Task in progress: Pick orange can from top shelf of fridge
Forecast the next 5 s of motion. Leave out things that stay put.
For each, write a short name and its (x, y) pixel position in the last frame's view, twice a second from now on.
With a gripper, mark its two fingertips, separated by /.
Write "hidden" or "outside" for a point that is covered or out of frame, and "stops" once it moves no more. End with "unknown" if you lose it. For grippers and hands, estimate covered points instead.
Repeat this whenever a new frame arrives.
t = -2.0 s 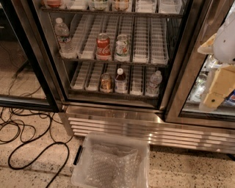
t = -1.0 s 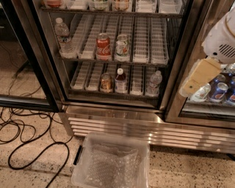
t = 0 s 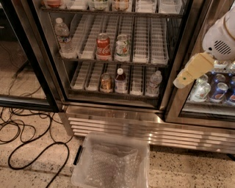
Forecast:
robot gripper: (176, 85)/(183, 75) (159, 74)/(163, 70) (147, 60)/(150, 58) (139, 52)/(143, 50) (129, 41)/(132, 40) (120, 30)/(123, 30) (116, 26)/(120, 26) (111, 14)/(115, 15) (110, 7)/(114, 9) (109, 3)/(115, 6) (111, 0)/(118, 4)

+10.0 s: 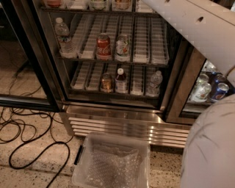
orange can: (123, 1) (123, 0) (123, 0) (124, 0) (126, 0) (127, 0) (129, 1) (129, 3) (127, 12) (118, 30) (113, 39)
robot gripper: outside outside outside outside outside outside outside outside (116, 1)/(132, 7) (106, 19)/(123, 27) (102, 28)/(119, 36)

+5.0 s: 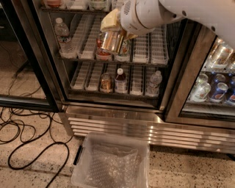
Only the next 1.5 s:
orange can: (113, 39) (106, 53) (99, 67) (95, 77)
robot gripper: (102, 28)/(119, 36) (95, 42)/(112, 51) (88, 57)/(105, 66) (83, 66)/(101, 75)

